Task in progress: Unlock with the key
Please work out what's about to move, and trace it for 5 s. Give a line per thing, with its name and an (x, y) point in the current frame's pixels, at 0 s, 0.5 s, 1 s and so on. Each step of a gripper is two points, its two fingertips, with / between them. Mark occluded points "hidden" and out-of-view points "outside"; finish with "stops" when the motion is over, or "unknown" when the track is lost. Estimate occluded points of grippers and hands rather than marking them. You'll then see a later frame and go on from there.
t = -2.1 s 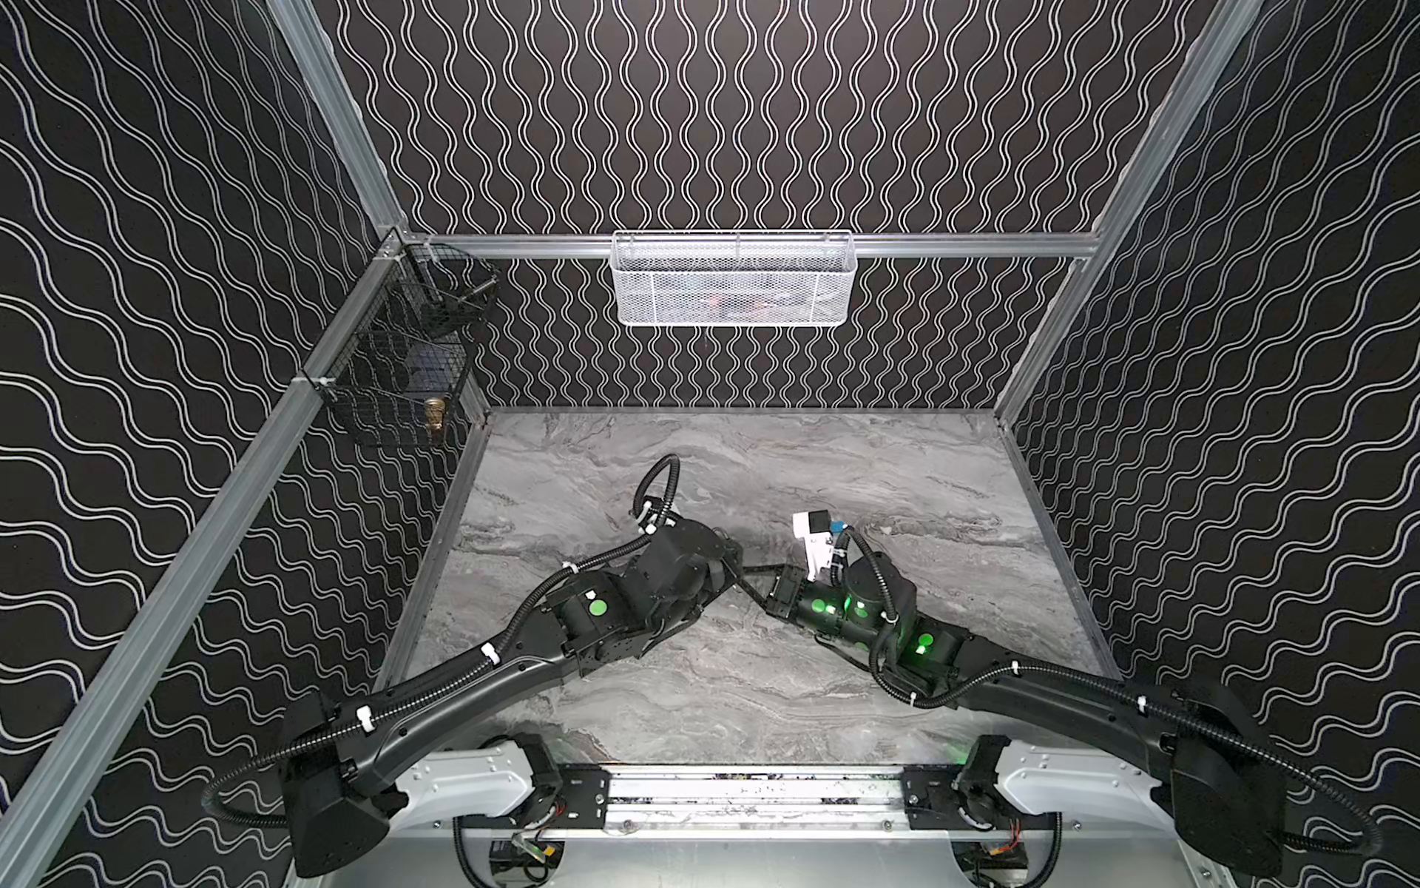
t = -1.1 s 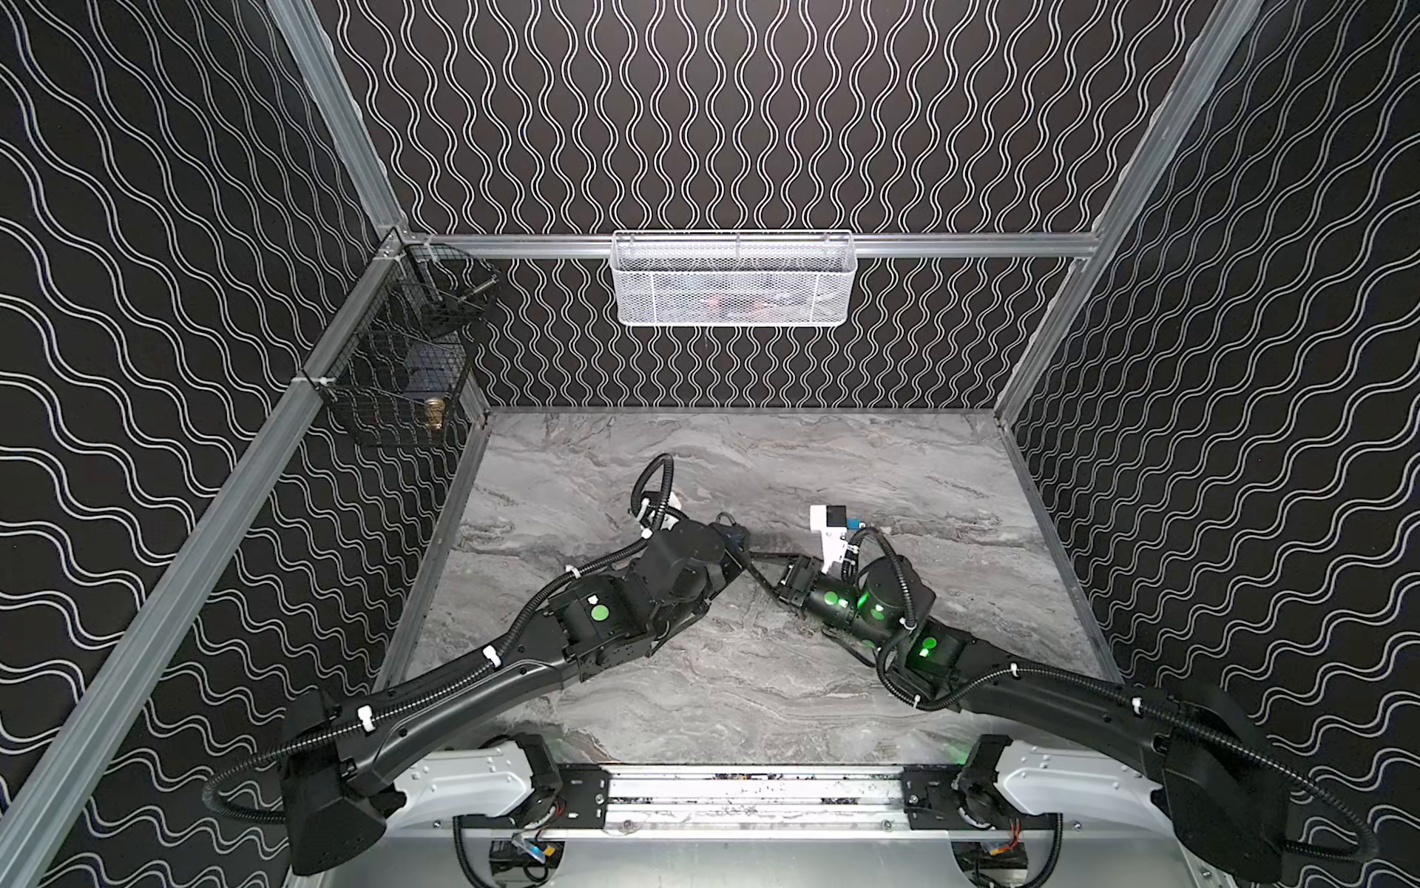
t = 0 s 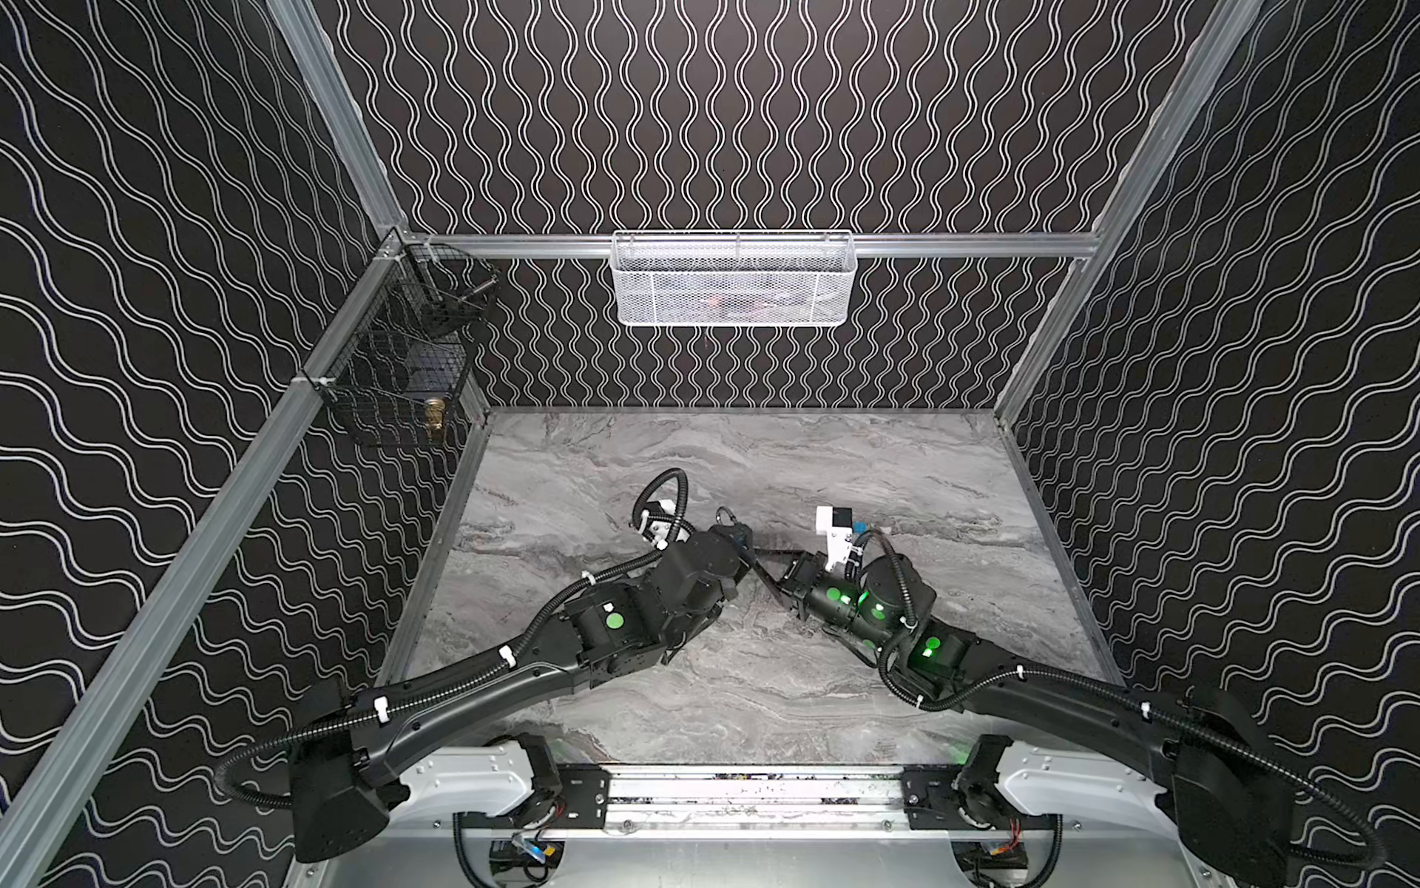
blue padlock: (730, 528) hidden hidden hidden hidden hidden hidden (690, 537) (717, 555) stops
robot's left gripper: (739, 549)/(752, 533) (738, 543)/(754, 527) (733, 552)/(754, 536) (738, 562)/(762, 544) (726, 558)/(754, 537) (732, 559)/(752, 544) (729, 554)/(749, 540) (683, 552)/(706, 550) (709, 558)/(730, 571) stops
robot's right gripper: (746, 554)/(746, 554) (749, 548)/(750, 548) (747, 553)/(747, 554) (749, 557)/(750, 557) (743, 566)/(743, 566) (743, 565)/(744, 565) (738, 567)/(750, 564) (772, 529)/(806, 525) (736, 527)/(777, 521) (730, 519)/(775, 509) (750, 521)/(797, 504)

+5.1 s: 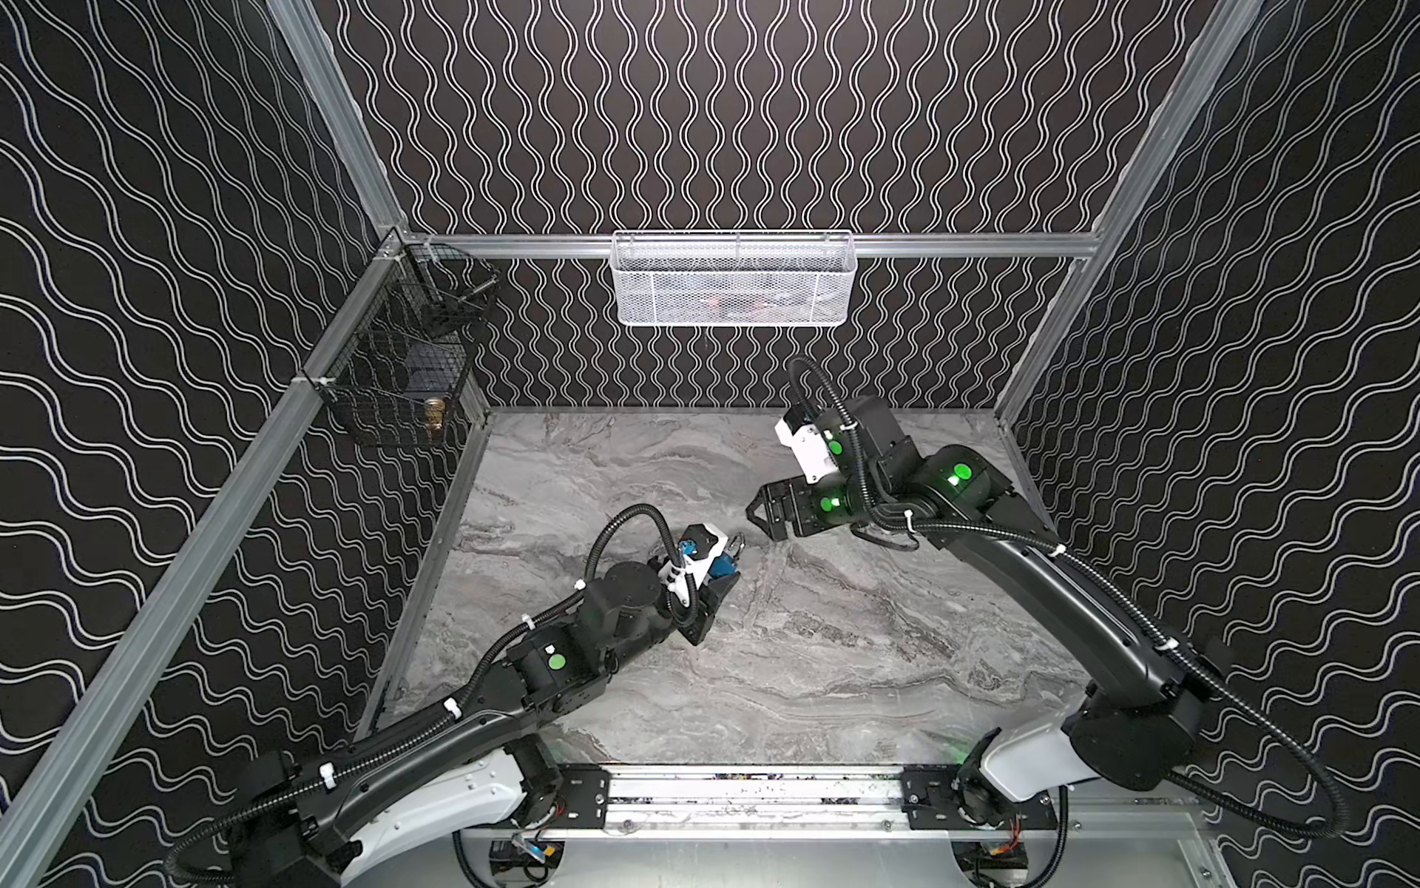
blue padlock: (725, 562) (729, 562) (732, 564) (725, 551) hidden hidden hidden hidden (639, 659) stops
robot's left gripper: (717, 557)/(737, 573) (719, 555)/(738, 572) (719, 553)/(738, 570) (688, 543)/(711, 552) (631, 616)/(654, 618) (627, 659)/(649, 658) (626, 673)/(648, 672) (620, 671)/(656, 669) (611, 628)/(652, 622) (576, 622)/(635, 606) (563, 625)/(623, 604)
robot's right gripper: (749, 516)/(798, 498) (735, 525)/(781, 505) (753, 545)/(797, 523) (789, 548)/(838, 533) (775, 583)/(822, 574) (758, 594)/(802, 591) (755, 598)/(800, 595) (741, 597)/(786, 593) (703, 610)/(733, 598) (688, 610)/(704, 600) (680, 609)/(690, 603)

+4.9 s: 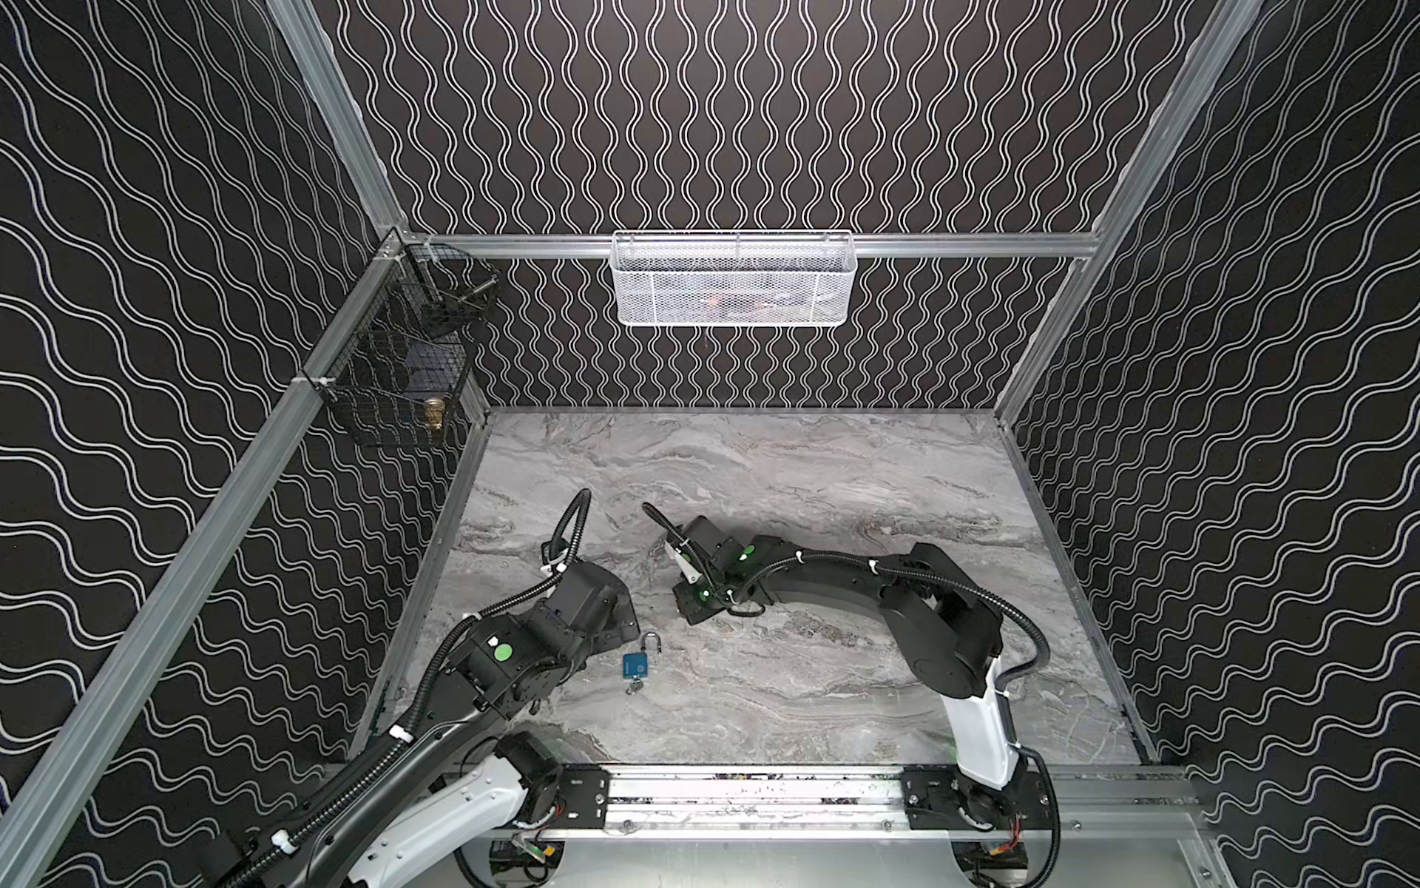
small silver key: hidden hidden hidden hidden hidden hidden (721, 548) hidden hidden (688, 548) (690, 548)
robot's left gripper: (564, 624)/(625, 604) (562, 628)/(623, 607) (561, 632)/(621, 610) (565, 626)/(624, 604) (578, 603)/(636, 585) (611, 572)/(660, 570) (651, 568)/(685, 535) (692, 562)/(705, 512) (699, 552)/(701, 501) (688, 544)/(687, 501) (686, 537)/(685, 508)
robot's right gripper: (681, 608)/(692, 602) (680, 612)/(687, 607) (682, 614)/(684, 612) (689, 604)/(690, 604) (701, 573)/(702, 573) (720, 555)/(720, 555) (732, 544)/(733, 544) (708, 537)/(708, 537) (689, 546)/(689, 546) (697, 549)/(697, 549) (700, 549)/(700, 549)

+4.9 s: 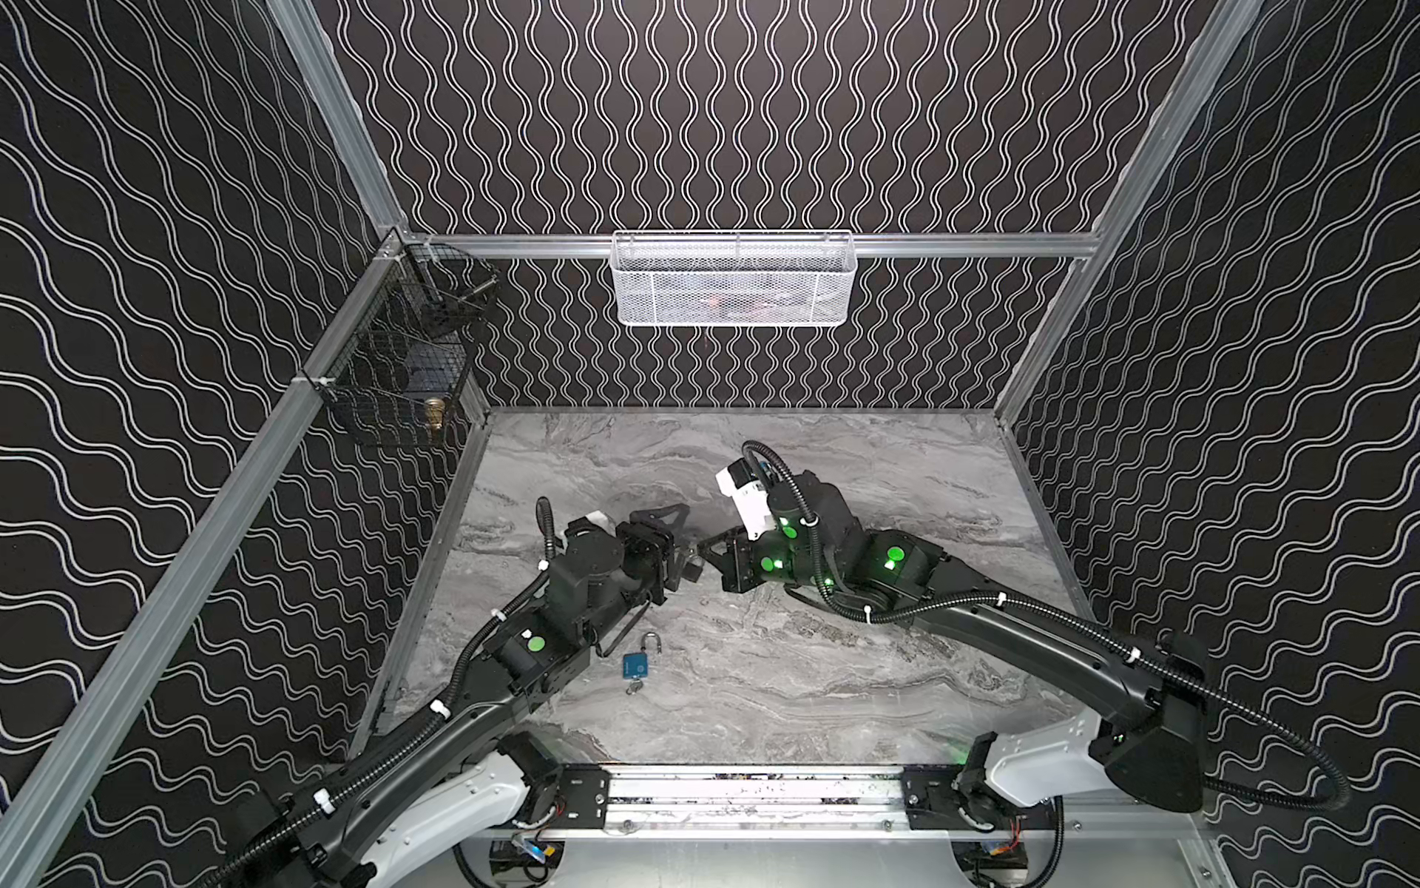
small silver key: (690, 548) (693, 546) (699, 543) (719, 537) (724, 532) (723, 528) stops
robot's left gripper: (687, 538)/(685, 507) (684, 532)/(684, 522) (684, 525)/(684, 524) (717, 507)/(717, 507) (723, 506)/(724, 506) (730, 500)/(730, 500) (736, 497)/(736, 497) (738, 496)/(738, 496) (698, 479)/(723, 484) (679, 499)/(707, 479) (700, 522)/(717, 499)
robot's right gripper: (700, 550)/(700, 549) (701, 547)/(701, 547) (703, 545)/(710, 542) (721, 552)/(736, 544) (732, 539)/(739, 534) (722, 537)/(726, 532) (721, 538)/(722, 537) (724, 537)/(724, 537) stops

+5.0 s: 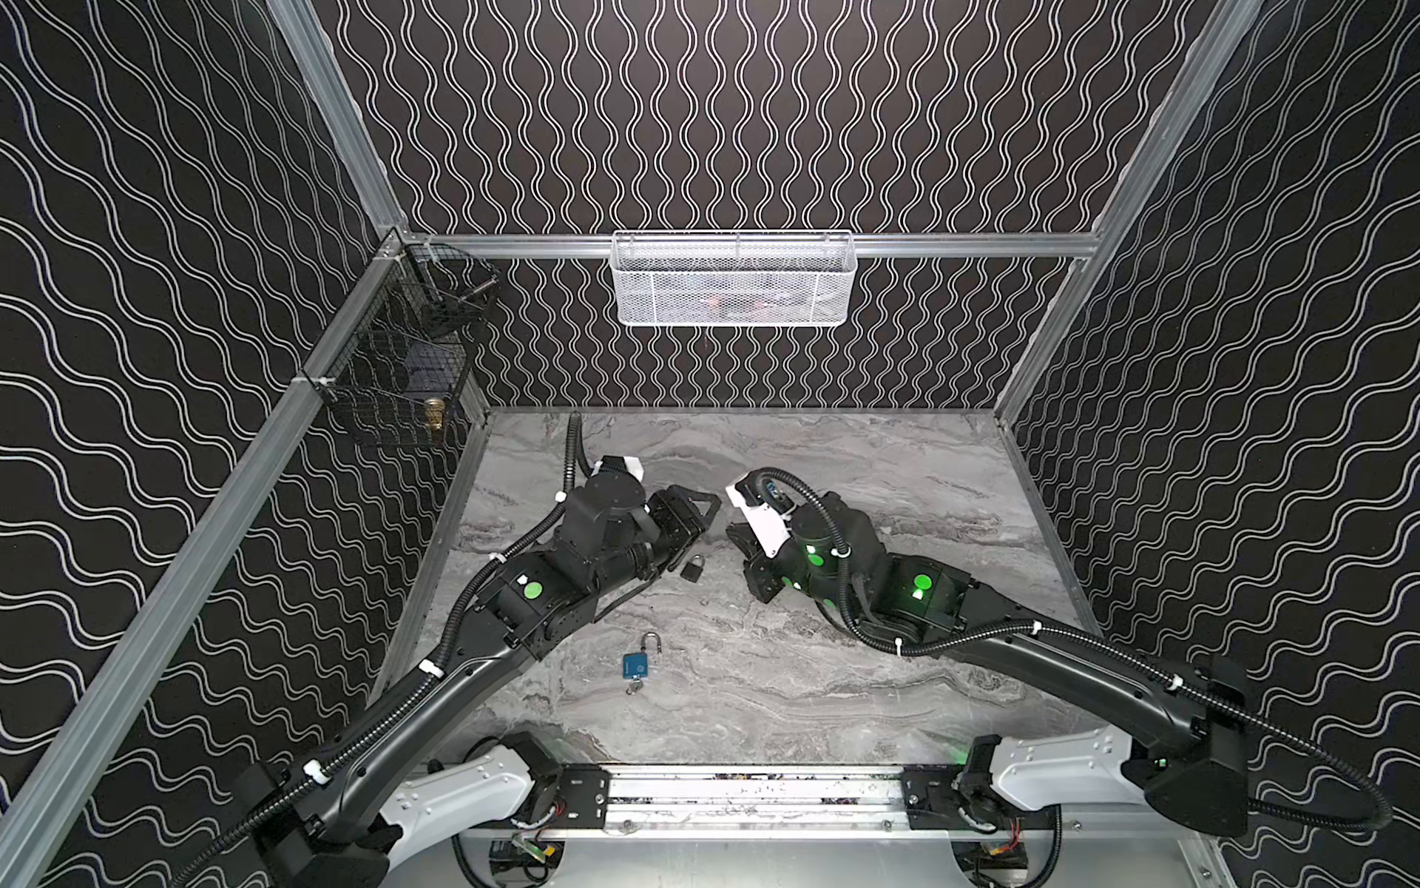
small silver key: (723, 519) hidden hidden hidden (714, 524) (730, 530) (741, 531) (743, 525) (751, 523) (765, 523) (778, 528)
robot's left gripper: (701, 521)/(717, 499) (705, 519)/(715, 505) (707, 516)/(710, 511) (707, 513)/(707, 512) (703, 508)/(703, 508) (725, 506)/(725, 506) (746, 502)/(746, 502) (754, 501)/(754, 501) (759, 500)/(759, 500) (745, 480)/(770, 490) (723, 493)/(768, 483)
robot's right gripper: (730, 531)/(731, 530) (721, 533)/(721, 532) (717, 534)/(718, 533) (716, 534)/(716, 533) (710, 536)/(729, 515) (759, 525)/(774, 515) (741, 537)/(746, 533) (744, 533)/(746, 531) (750, 532)/(750, 532) (765, 532)/(766, 532) (779, 537)/(780, 537)

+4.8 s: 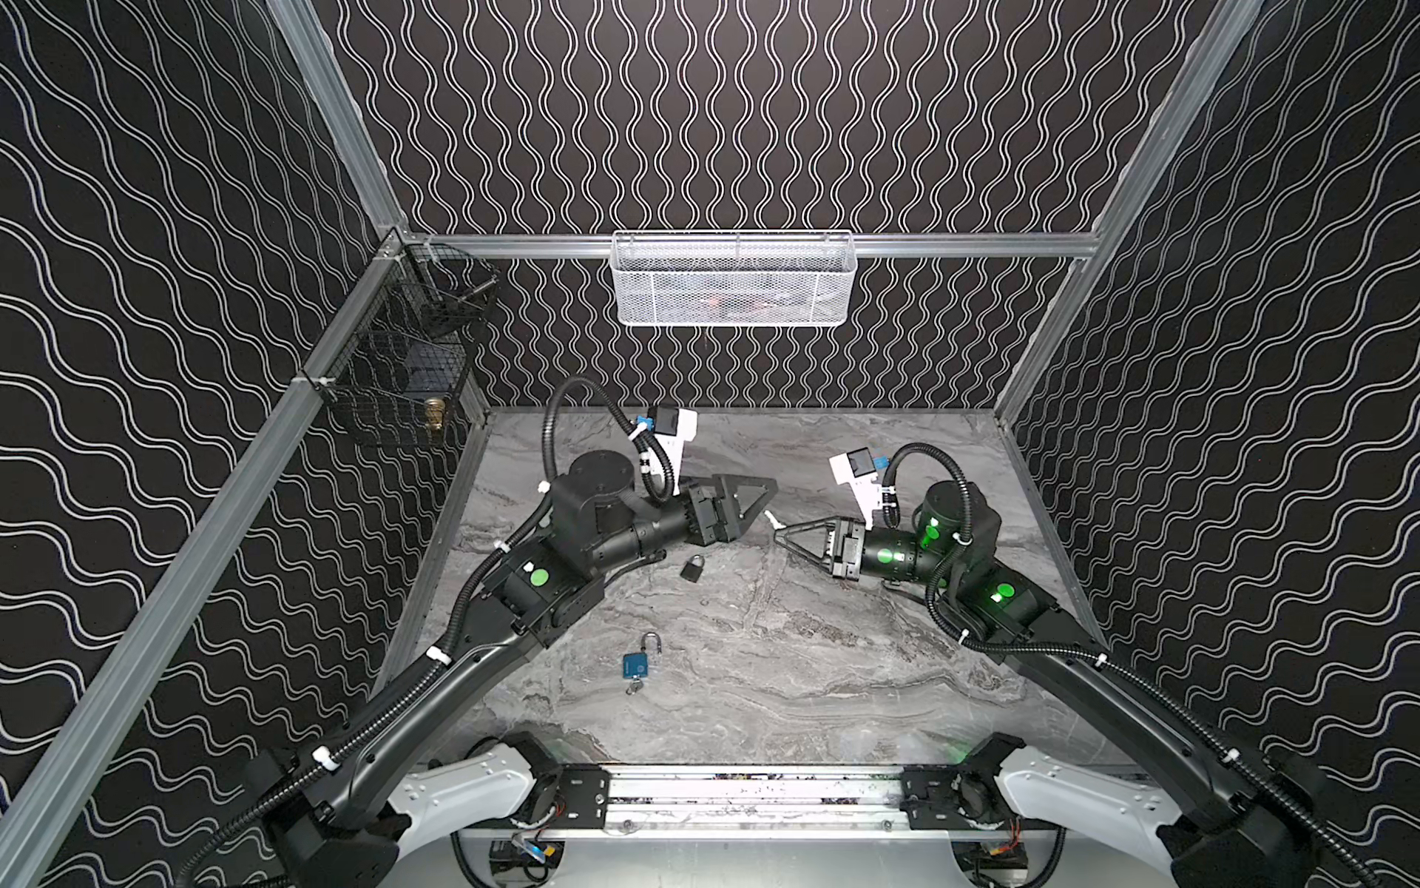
small silver key: (774, 524) (782, 534) (788, 548) (788, 551) (788, 553) (790, 557) (793, 557) (793, 557) (792, 557) (792, 557) (793, 569)
robot's left gripper: (735, 484)/(772, 483) (704, 514)/(754, 507) (683, 543)/(728, 546) (680, 563)/(721, 568) (683, 571)/(719, 573) (688, 581)/(720, 580) (689, 576)/(717, 574) (689, 576)/(715, 575) (692, 577)/(711, 576) stops
robot's right gripper: (776, 535)/(776, 535) (788, 546)/(788, 546) (794, 558)/(795, 558) (793, 560)/(794, 560) (796, 560)/(796, 560) (798, 565)/(798, 565) stops

